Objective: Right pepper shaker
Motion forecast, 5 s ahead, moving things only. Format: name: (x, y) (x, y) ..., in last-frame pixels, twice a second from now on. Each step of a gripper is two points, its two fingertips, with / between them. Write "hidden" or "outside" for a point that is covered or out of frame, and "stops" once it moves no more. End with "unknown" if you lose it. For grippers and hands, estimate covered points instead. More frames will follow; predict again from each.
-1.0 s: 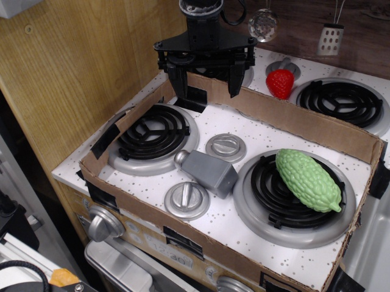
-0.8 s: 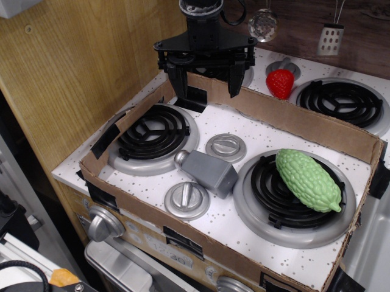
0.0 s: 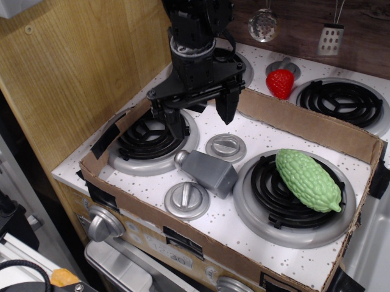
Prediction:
gray pepper shaker with silver cap: (208, 172) (208, 172) (208, 172) (208, 172) (208, 172) (208, 171) (209, 169) (207, 150) (205, 141) hidden (207, 140)
black robot gripper: (180, 139)/(227, 124) (178, 159)/(218, 132) (182, 172)/(219, 141) (184, 181)/(216, 149) (190, 186)/(218, 153) (194, 184)/(218, 159) (194, 181)/(218, 158) (191, 161)/(218, 141) (191, 147)/(217, 130) stops

